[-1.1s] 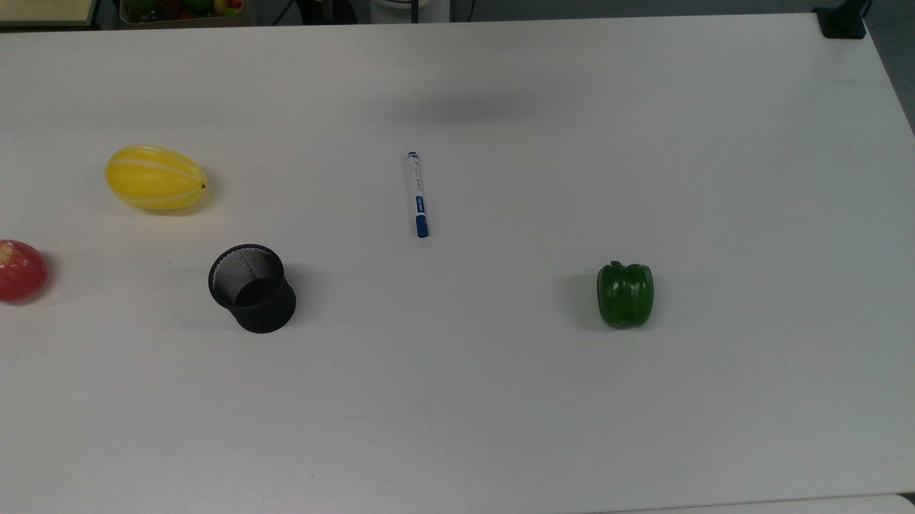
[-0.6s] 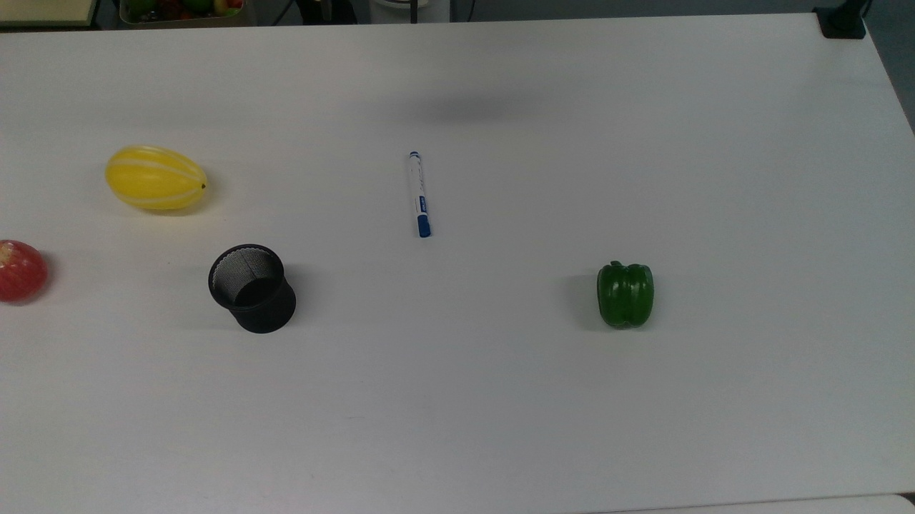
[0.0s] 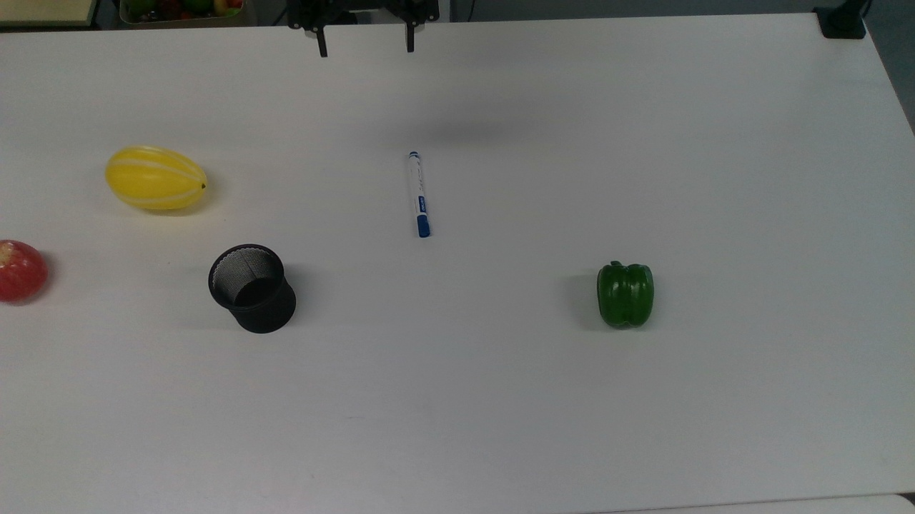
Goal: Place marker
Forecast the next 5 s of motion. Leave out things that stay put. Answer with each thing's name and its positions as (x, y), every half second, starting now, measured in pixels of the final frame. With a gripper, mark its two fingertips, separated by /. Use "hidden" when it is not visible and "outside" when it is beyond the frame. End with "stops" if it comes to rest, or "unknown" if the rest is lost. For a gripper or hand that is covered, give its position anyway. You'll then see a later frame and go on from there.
white marker with blue cap: (419, 194) (419, 194) (419, 194) (419, 194) (419, 194) (416, 195) (414, 189) (408, 136) (381, 122) (309, 167) (240, 220)
gripper: (327, 51)/(405, 47) (334, 83)/(410, 81) (354, 157)/(421, 156) (373, 204)/(433, 201) (388, 215)/(441, 211) (406, 217)/(424, 216) (409, 216)/(420, 216) (401, 157)/(413, 157) (385, 130)/(397, 131) (292, 185)/(305, 188) (210, 236)/(225, 240)

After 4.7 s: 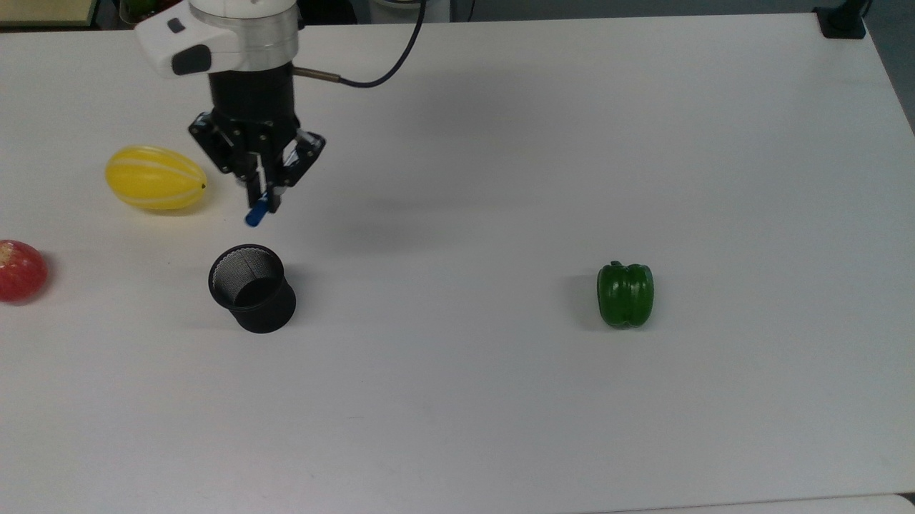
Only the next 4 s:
white marker with blue cap: (277, 187) (222, 236) (226, 275) (235, 288) (245, 290) stops
gripper: (257, 205)/(272, 207) (199, 249)/(214, 252) (205, 287)/(219, 291) (216, 299)/(230, 302) (205, 295)/(242, 303) (188, 283)/(262, 299) (245, 270)/(322, 281) (318, 155)/(397, 162) (336, 45)/(414, 52)

